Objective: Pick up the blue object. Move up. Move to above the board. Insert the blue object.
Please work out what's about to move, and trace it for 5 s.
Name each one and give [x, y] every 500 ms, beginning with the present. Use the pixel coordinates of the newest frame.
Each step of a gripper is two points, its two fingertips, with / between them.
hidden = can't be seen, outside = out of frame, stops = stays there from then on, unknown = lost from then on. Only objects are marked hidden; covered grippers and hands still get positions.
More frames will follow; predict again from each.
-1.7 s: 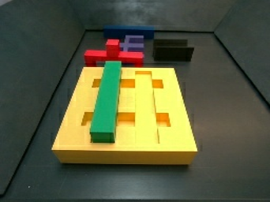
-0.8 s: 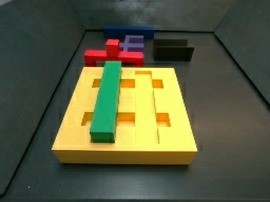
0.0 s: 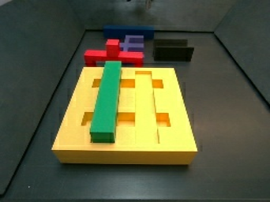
robot gripper: [148, 9]/[129, 1] [144, 15]/[129, 6] [140, 21]/[130, 11] [137, 26]/[130, 17] [132, 31]/[127, 22] [128, 36]/[127, 27] [127, 37]/[126, 29] [126, 38]/[126, 30] [125, 37]/[125, 32] [126, 35]/[126, 31] [126, 35]/[127, 31]

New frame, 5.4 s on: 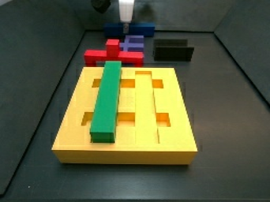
blue rectangular bar: [130, 30] [131, 20] hidden hidden hidden hidden hidden hidden hidden [147, 6] [163, 30]
robot gripper: [126, 33]/[126, 30] [127, 24]/[128, 20] outside outside outside outside outside outside outside outside [144, 35]/[175, 35]

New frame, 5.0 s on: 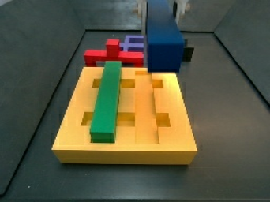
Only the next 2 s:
blue rectangular bar: [163, 30] [168, 69] [160, 92] [152, 98] [146, 101]
robot gripper: [144, 35]/[175, 35] [153, 73]/[179, 73] [146, 93]/[170, 94] [139, 99]/[162, 100] [134, 102]/[157, 103]

